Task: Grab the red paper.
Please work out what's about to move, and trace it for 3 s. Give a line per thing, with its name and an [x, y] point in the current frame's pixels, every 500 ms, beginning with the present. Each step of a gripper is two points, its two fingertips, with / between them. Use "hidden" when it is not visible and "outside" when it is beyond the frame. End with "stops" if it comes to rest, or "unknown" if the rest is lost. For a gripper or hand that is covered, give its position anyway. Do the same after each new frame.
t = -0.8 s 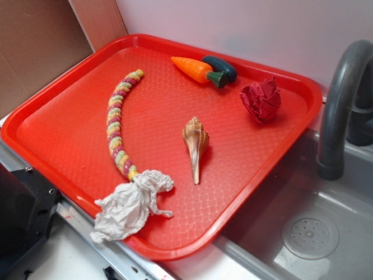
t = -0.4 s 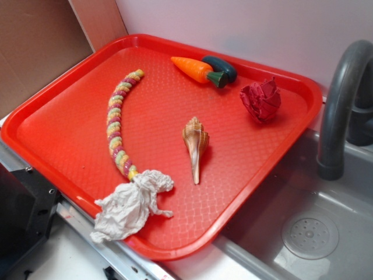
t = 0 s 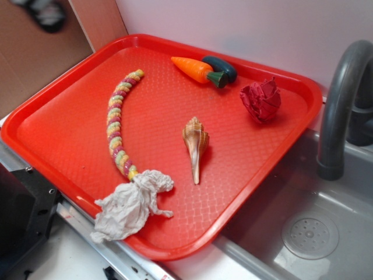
crumpled red paper: [261, 101] [261, 101] [261, 101] [261, 99] [262, 97] [214, 83] [137, 43]
robot's right gripper: [33, 9]/[55, 29] [142, 51]/[169, 77] [204, 79]/[234, 106] [245, 87]/[276, 113] [246, 94]/[274, 114] [206, 80]/[225, 94] [127, 26]/[139, 32]

